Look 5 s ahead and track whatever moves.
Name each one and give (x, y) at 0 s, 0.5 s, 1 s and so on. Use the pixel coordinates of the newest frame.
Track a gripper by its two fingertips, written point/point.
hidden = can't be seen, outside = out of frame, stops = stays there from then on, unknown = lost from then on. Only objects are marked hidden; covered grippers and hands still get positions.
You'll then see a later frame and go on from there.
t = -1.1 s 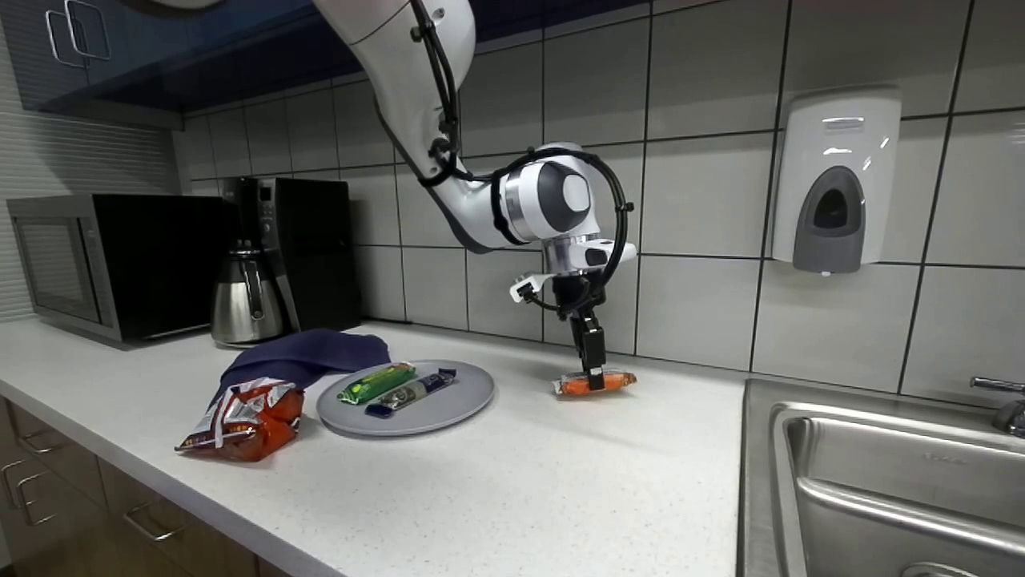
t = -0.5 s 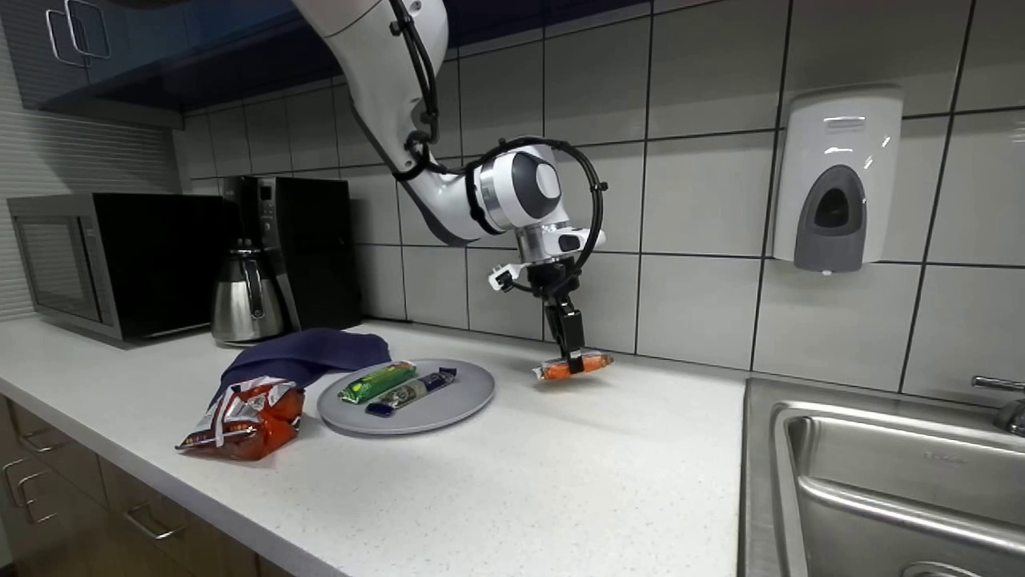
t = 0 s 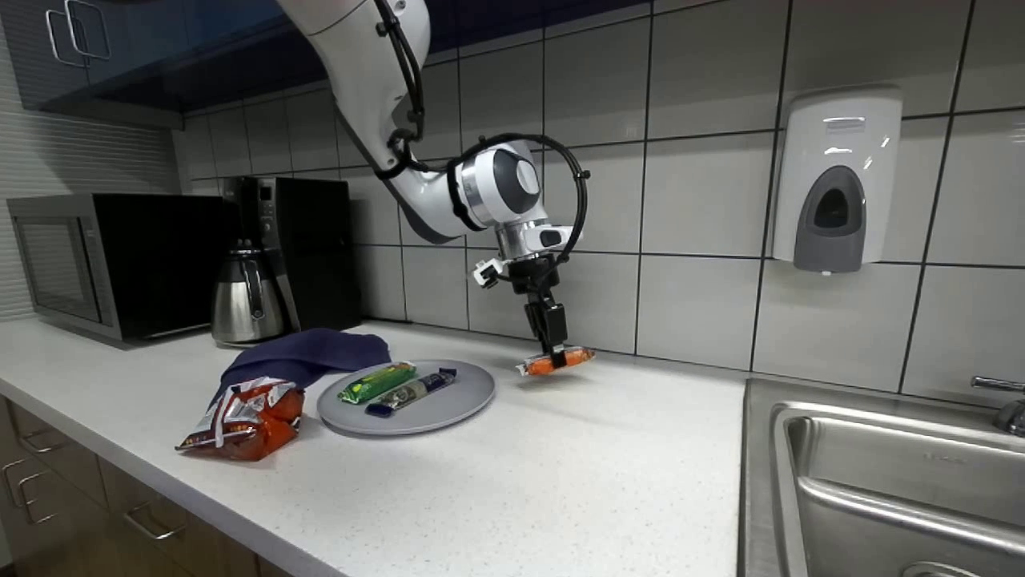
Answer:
orange snack bar: (556, 361) (544, 352) (525, 354) (507, 358) (493, 364) (480, 361) (460, 373) (443, 388) (439, 396) (434, 405) (432, 409)
gripper: (562, 368)/(553, 364) (550, 357)/(539, 355) (532, 359)/(519, 358) (516, 362)/(501, 362) (504, 367)/(487, 369) (493, 362)/(474, 365) (469, 376)/(450, 376) (455, 393)/(434, 391) (453, 399)/(431, 397) (458, 398)/(426, 395) (475, 388)/(424, 385)

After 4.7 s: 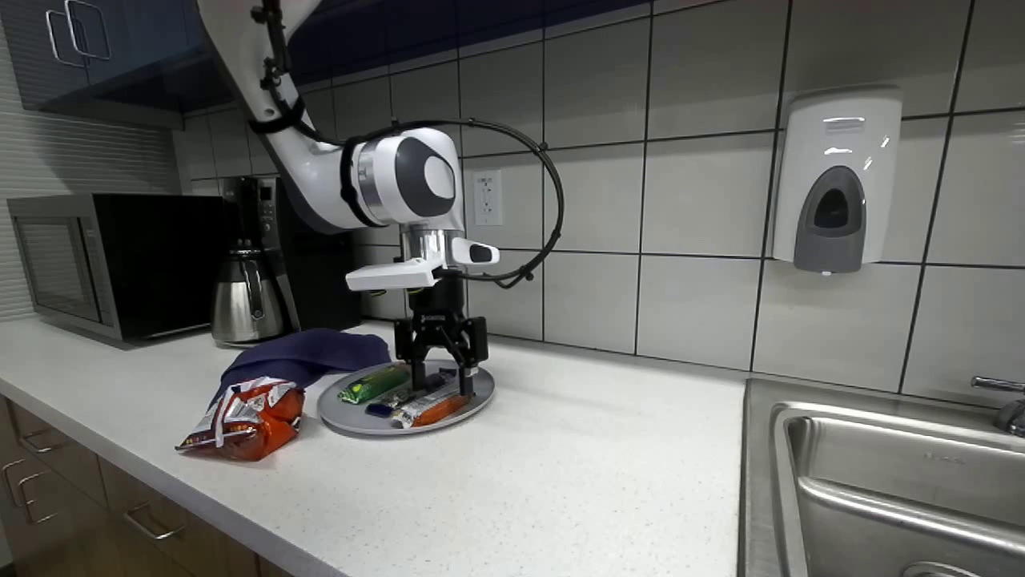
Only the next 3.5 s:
gripper: (465, 394)/(421, 391) (488, 379)/(438, 375) (518, 354)/(467, 350) (526, 340)/(475, 336) (521, 326)/(471, 322) (521, 312)/(471, 308) (525, 290)/(474, 287) (526, 281)/(475, 278)

